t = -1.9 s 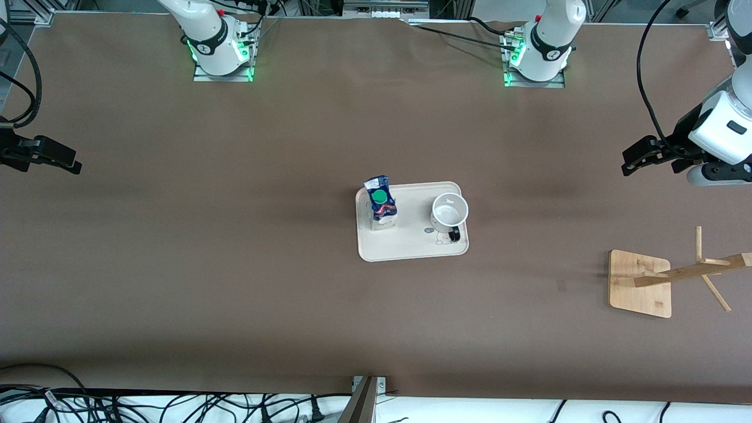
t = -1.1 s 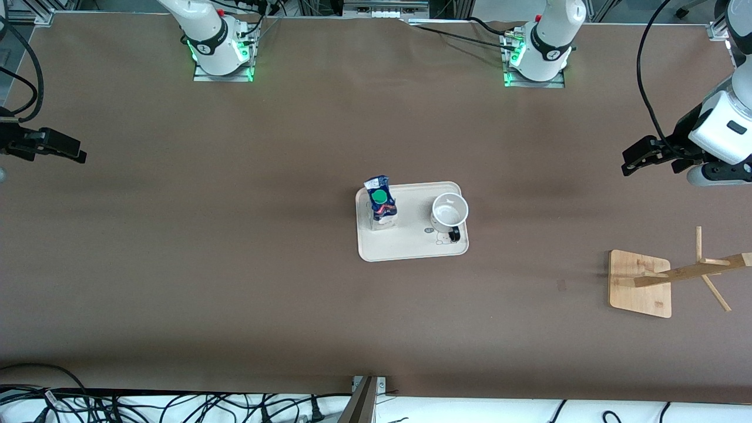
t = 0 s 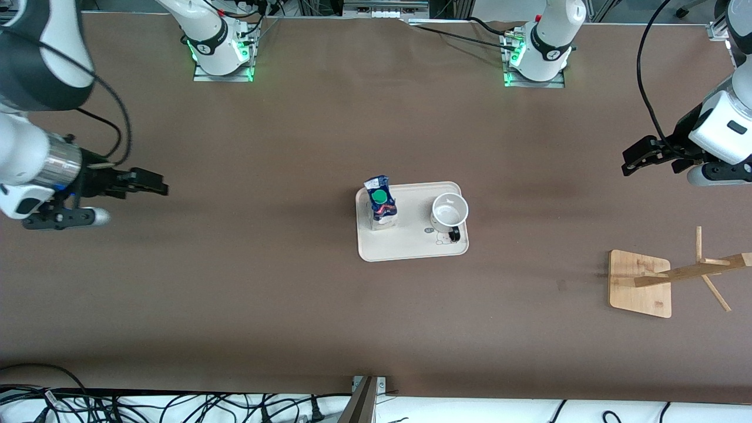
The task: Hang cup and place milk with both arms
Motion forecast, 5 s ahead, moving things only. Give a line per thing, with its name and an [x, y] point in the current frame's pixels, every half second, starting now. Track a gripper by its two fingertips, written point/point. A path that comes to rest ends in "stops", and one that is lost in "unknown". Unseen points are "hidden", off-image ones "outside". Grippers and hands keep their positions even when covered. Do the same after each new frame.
robot's right gripper: [125, 194]/[163, 191] [186, 213]/[223, 210] [250, 218]/[289, 209] [322, 216]/[358, 207] [347, 200]/[384, 190] [354, 196]/[390, 185] [356, 196]/[391, 185] [364, 202]/[398, 190] [361, 205]/[395, 194] [356, 210]/[389, 199] [357, 211]/[388, 201]

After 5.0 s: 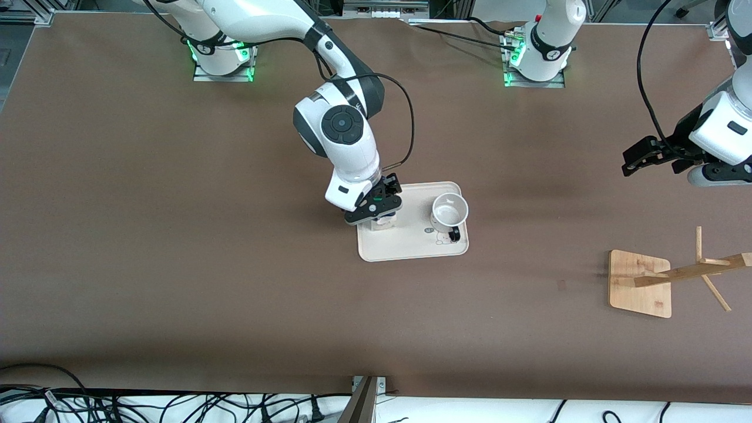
blue and white milk carton: [381, 202] [379, 208] [379, 212] [354, 210] [266, 203] [195, 195] [156, 192] [135, 190] [144, 186] [162, 190] [175, 189]
robot's left gripper: [626, 172]/[672, 170] [626, 172]/[672, 170] [626, 172]/[672, 170] [627, 172]/[672, 170] [627, 172]/[673, 170] [627, 172]/[673, 170] [626, 172]/[672, 170] [624, 172]/[670, 170] [610, 169]/[656, 169] [567, 163]/[614, 169] [525, 186]/[565, 190]
robot's right gripper: [357, 211]/[388, 201] [368, 210]/[380, 206] [376, 206]/[386, 203] [355, 203]/[366, 202] [266, 190]/[269, 191] [190, 191]/[193, 191] [156, 194]/[159, 194] [127, 188]/[129, 188] [136, 185]/[138, 185] [150, 188]/[152, 188] [172, 188]/[175, 188]

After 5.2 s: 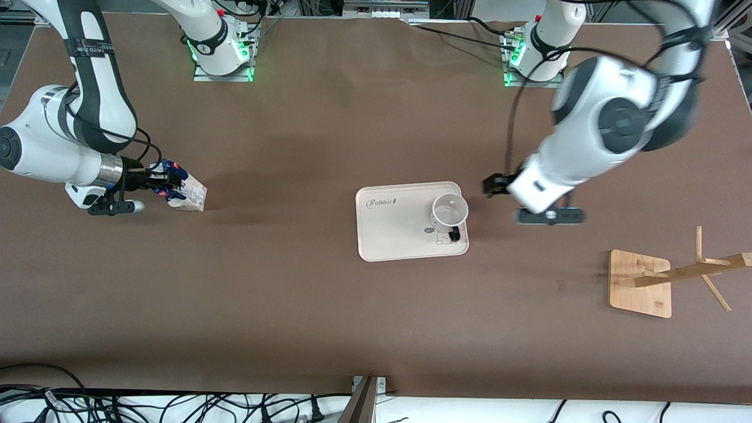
white mug with black handle: [449, 214] [449, 214] hidden hidden hidden [502, 241] [610, 243] [670, 235] [692, 233] [699, 235] [707, 234]
robot's left gripper: [487, 193]/[525, 193] [426, 209]/[459, 204] [419, 220]/[450, 215] [419, 222]/[445, 217] [436, 224]/[439, 223] [495, 241]/[497, 240] [613, 246]/[615, 246] [653, 240]/[655, 239] [678, 234]/[680, 234] [685, 237]/[688, 236] [692, 236]/[694, 235]
robot's right gripper: [172, 186]/[175, 185] [166, 187]/[179, 186] [155, 187]/[182, 185] [135, 188]/[164, 185] [64, 178]/[103, 171] [4, 164]/[54, 159] outside/[49, 164] [9, 174]/[59, 167] [10, 171]/[60, 163] [11, 167]/[63, 160] [13, 167]/[65, 160]

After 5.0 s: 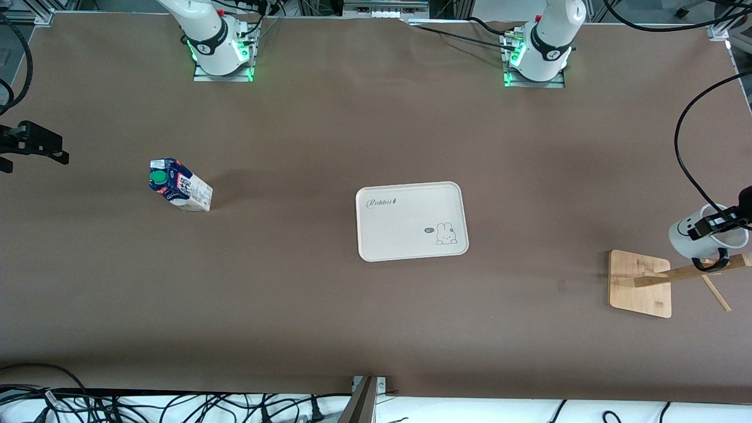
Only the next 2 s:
white mug with black handle: [707, 234] [691, 276] [690, 275] [688, 262] [686, 261]
robot's left gripper: [691, 236]/[693, 235] [682, 239]/[696, 237] [656, 231]/[697, 230] [623, 193]/[670, 195] [626, 185]/[673, 185]

